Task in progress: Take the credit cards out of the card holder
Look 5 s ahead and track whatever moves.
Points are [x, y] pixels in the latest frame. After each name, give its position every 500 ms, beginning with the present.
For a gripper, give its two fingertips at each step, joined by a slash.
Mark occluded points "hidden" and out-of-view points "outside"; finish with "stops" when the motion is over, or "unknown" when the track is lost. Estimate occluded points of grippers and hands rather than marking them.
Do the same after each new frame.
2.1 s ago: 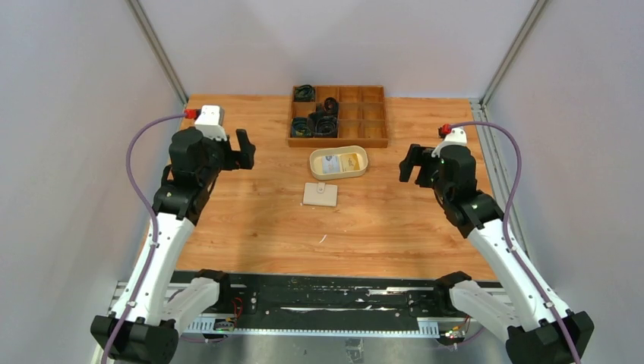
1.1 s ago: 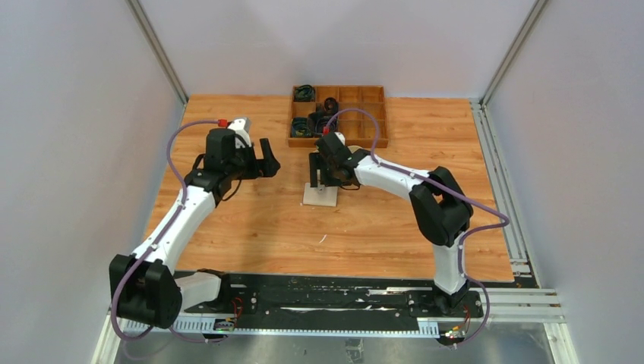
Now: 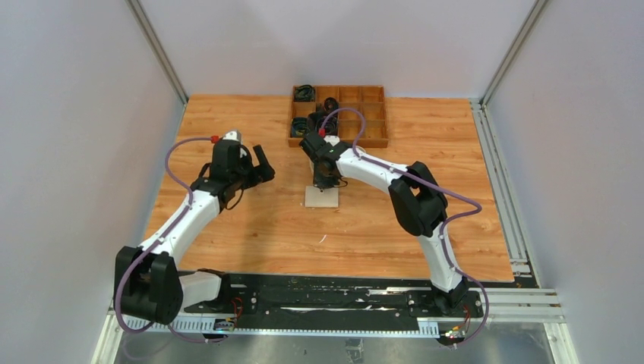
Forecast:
beige card holder: [322, 196] [326, 201] [330, 206] [331, 207] [329, 201] [330, 197] [335, 201] [348, 206] [365, 202] [372, 200] [375, 201]
robot's left gripper: [248, 179]/[273, 170] [238, 119]/[262, 110] [278, 139]/[304, 138] [297, 186]/[322, 188] [319, 196]/[321, 196] [297, 194]/[323, 193] [303, 195]/[329, 193] [310, 206]/[332, 203] [313, 206]/[335, 203] stops
robot's right gripper: [323, 188]/[323, 188] [326, 200]/[326, 200] [329, 205]/[329, 205] [337, 195]/[337, 195] [334, 191]/[334, 191] [333, 190]/[333, 190] [339, 195]/[339, 195] [350, 205]/[350, 205] [377, 193]/[377, 193] [395, 220]/[402, 228] [399, 201]/[411, 214]

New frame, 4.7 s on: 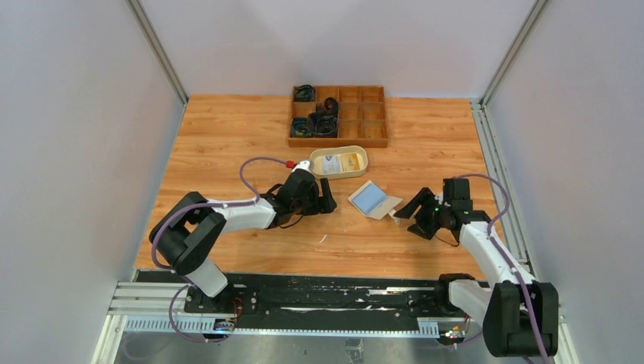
beige card holder: [374, 201] [375, 202] [375, 202] [369, 200] [355, 203] [345, 213] [343, 213] [342, 214] stops
robot's left gripper: [314, 206]/[336, 204] [318, 203]/[339, 201] [317, 203]/[339, 202] [314, 198]/[336, 196] [314, 202]/[332, 200] [321, 208]/[334, 204] [324, 216]/[331, 213] [320, 218]/[326, 214] [317, 217]/[321, 213] stops
robot's right gripper: [396, 215]/[408, 228] [398, 202]/[410, 215] [392, 196]/[400, 208] [386, 195]/[386, 195] [360, 192]/[360, 192] [352, 198]/[352, 198] [350, 199]/[350, 199] [349, 199]/[349, 199] [348, 201]/[348, 201] stops

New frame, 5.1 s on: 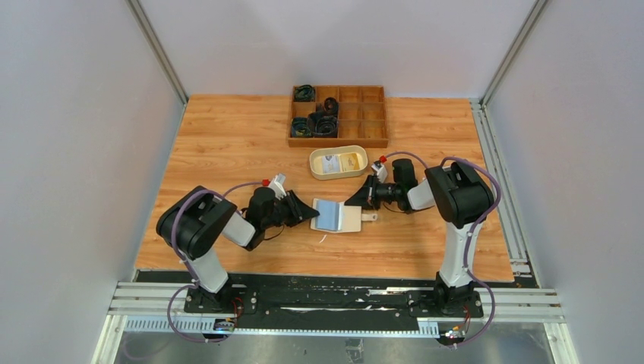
beige card holder: [337, 216] [336, 217] [336, 216] [336, 215] [334, 215] [333, 215] [333, 215] [333, 216] [332, 221] [321, 231] [319, 230]
robot's left gripper: [317, 213]/[319, 212] [314, 214]/[317, 212] [315, 211]/[315, 211] [314, 207]/[314, 207] [312, 209]/[312, 209] [311, 210]/[311, 210] [312, 210]/[312, 210] [311, 211]/[311, 211] [310, 211]/[310, 211] [306, 209]/[306, 209] [301, 209]/[301, 209]
robot's right gripper: [345, 204]/[345, 204] [345, 204]/[345, 204] [345, 204]/[345, 204] [331, 180]/[340, 182] [319, 202]/[332, 199] [310, 204]/[325, 199] [313, 206]/[330, 201] [312, 202]/[328, 197] [315, 203]/[331, 198] [325, 208]/[341, 202] [318, 204]/[333, 198]

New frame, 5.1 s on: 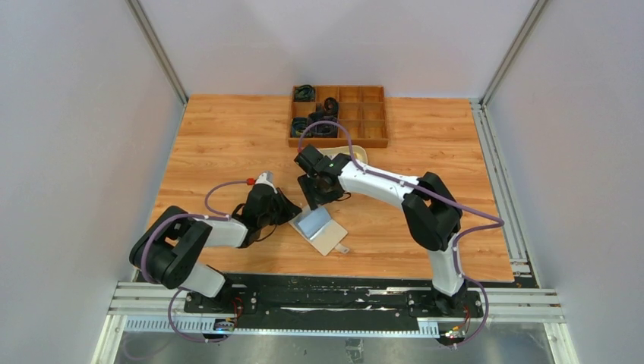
beige card holder: [319, 229] [313, 221] [298, 216] [293, 215] [292, 215] [290, 216] [288, 217] stops
robot's left gripper: [300, 209]/[300, 209] [293, 203]/[293, 203] [272, 203]/[272, 203] [265, 212]/[265, 212] [264, 211]/[264, 211] [264, 211]/[264, 211] [262, 214]/[262, 214] stops
robot's right gripper: [314, 208]/[329, 201] [336, 233]/[350, 225] [315, 212]/[331, 206] [285, 203]/[300, 200] [283, 212]/[299, 209] [319, 225]/[335, 222] [301, 220]/[314, 221] [295, 219]/[304, 223] [297, 221]/[305, 226] [303, 225]/[312, 232] [301, 220]/[311, 232]

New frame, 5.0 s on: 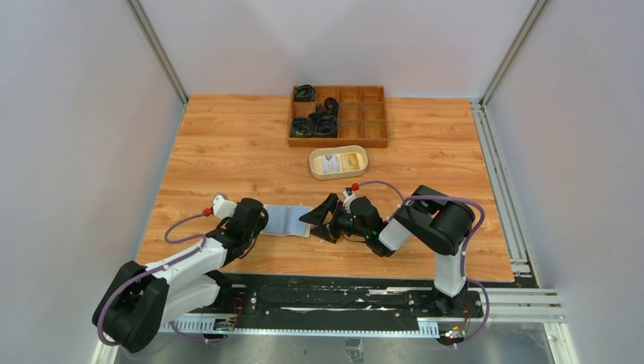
beige card holder: [286, 220] [282, 217] [286, 218] [287, 219] [295, 213] [303, 210] [306, 208] [314, 206] [319, 204] [325, 203] [326, 203]
robot's left gripper: [261, 216]/[261, 216] [261, 216]/[261, 216] [262, 216]/[262, 216] [261, 217]/[261, 217] [266, 218]/[273, 212] [276, 220]/[282, 212] [285, 219]/[288, 214] [298, 216]/[299, 214] [302, 213]/[302, 213] [308, 211]/[308, 211] [309, 220]/[312, 217]
robot's right gripper: [301, 220]/[311, 232] [291, 218]/[299, 231] [290, 223]/[297, 231] [298, 228]/[301, 232] [308, 225]/[308, 225] [315, 221]/[315, 221] [316, 219]/[316, 219] [322, 218]/[322, 218] [329, 218]/[329, 218] [336, 218]/[336, 218] [337, 217]/[337, 217]

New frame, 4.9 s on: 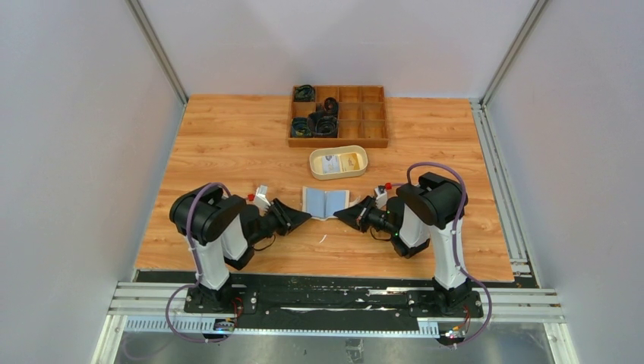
robot's left gripper: [309, 217]/[311, 215] [310, 219]/[312, 217] [295, 211]/[299, 206] [293, 202]/[301, 196] [303, 206]/[310, 200] [312, 210]/[316, 203] [312, 212]/[316, 204] [312, 209]/[314, 202] [306, 208]/[308, 204] [304, 206]/[304, 206] [302, 194]/[302, 194]
robot's right gripper: [337, 217]/[337, 217] [338, 217]/[338, 217] [338, 218]/[338, 218] [339, 220]/[339, 220] [341, 215]/[341, 215] [341, 214]/[341, 214] [341, 209]/[341, 209] [341, 215]/[341, 215] [340, 215]/[340, 215] [338, 215]/[338, 215] [333, 197]/[340, 207]

